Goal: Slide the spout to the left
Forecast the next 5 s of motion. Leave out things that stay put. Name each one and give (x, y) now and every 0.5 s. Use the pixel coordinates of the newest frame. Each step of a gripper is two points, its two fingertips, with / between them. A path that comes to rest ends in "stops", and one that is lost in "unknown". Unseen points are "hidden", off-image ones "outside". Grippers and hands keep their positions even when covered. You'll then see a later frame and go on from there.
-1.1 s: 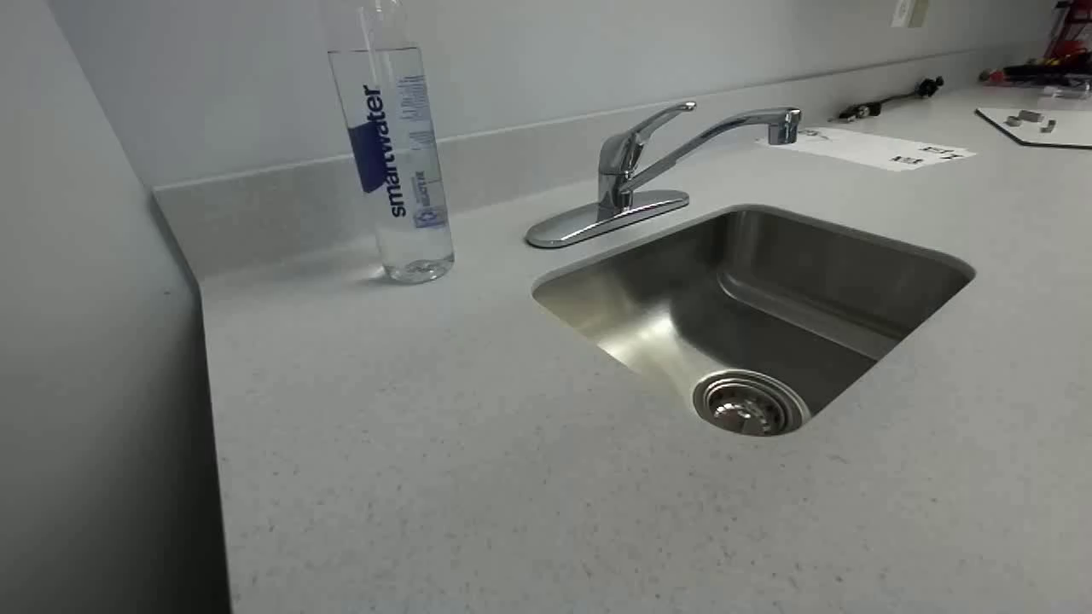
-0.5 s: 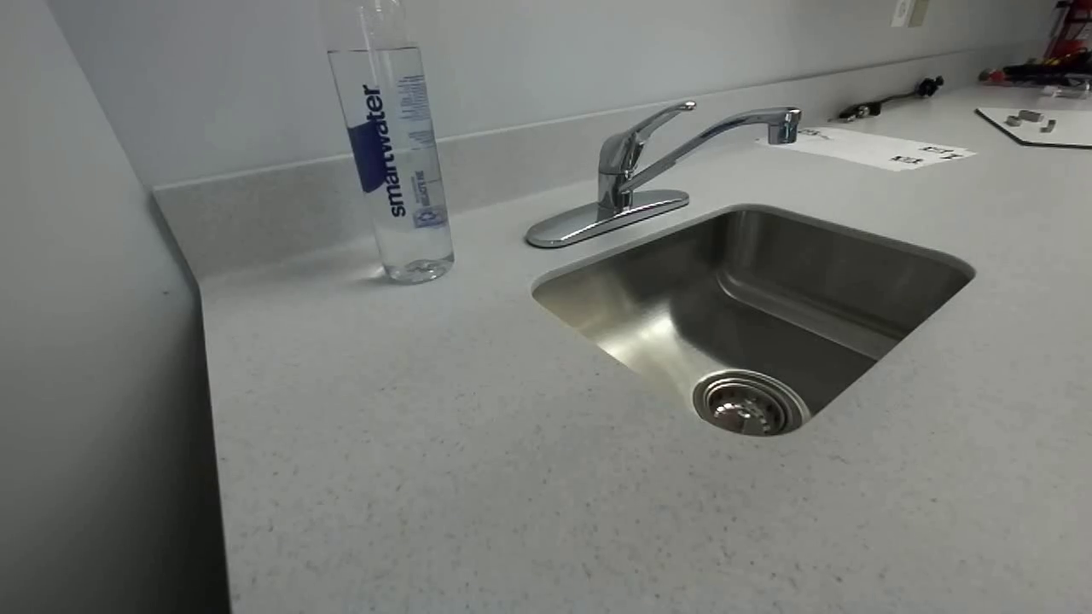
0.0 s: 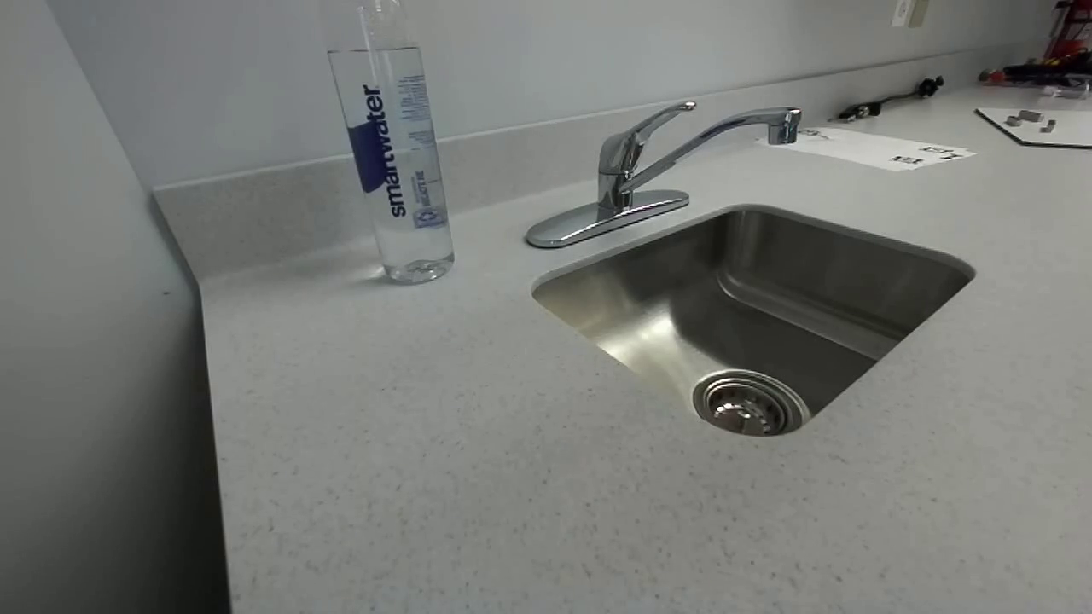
chrome faucet spout: (713, 142) (713, 142) (713, 142) (713, 142) (713, 142) (713, 142) (712, 142) (710, 142) (694, 146) (654, 153) (595, 155)
gripper: outside outside outside (1012, 52)/(950, 67) (892, 120)/(829, 130) (874, 129)/(811, 139) (875, 130)/(812, 140) (853, 126)/(785, 129) (828, 143)/(756, 143) (740, 176)/(666, 165) (660, 184)/(585, 166)

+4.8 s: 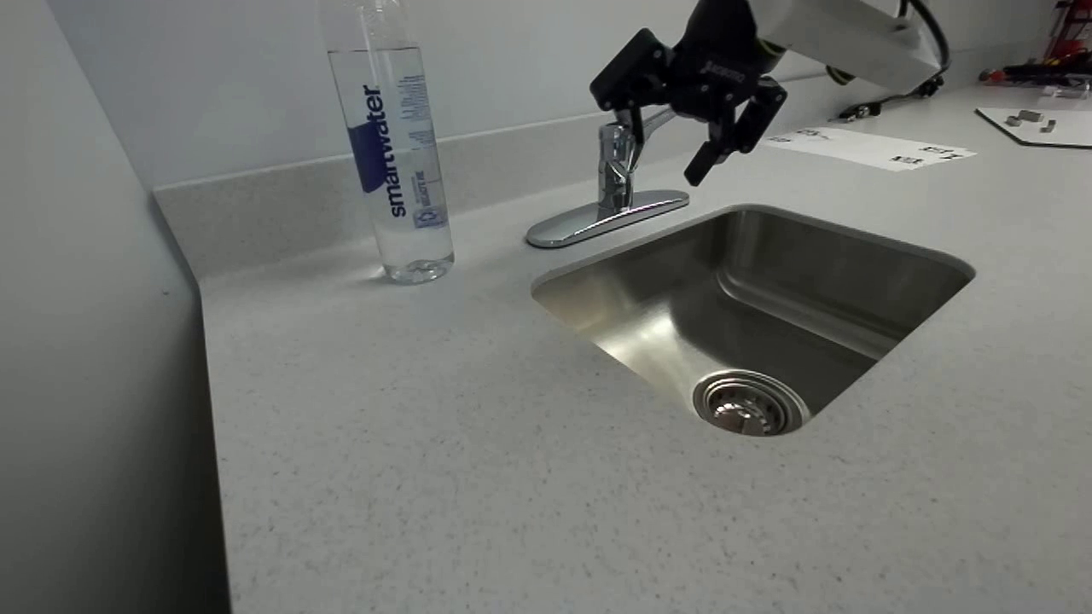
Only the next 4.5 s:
chrome faucet spout: (618, 157) (564, 152) (545, 149) stops
gripper: (685, 182)/(611, 166) (630, 185)/(554, 165) (601, 183)/(526, 161) (609, 182)/(534, 161) (674, 163)/(599, 148) (747, 107)/(669, 90) (804, 16)/outside outside stops

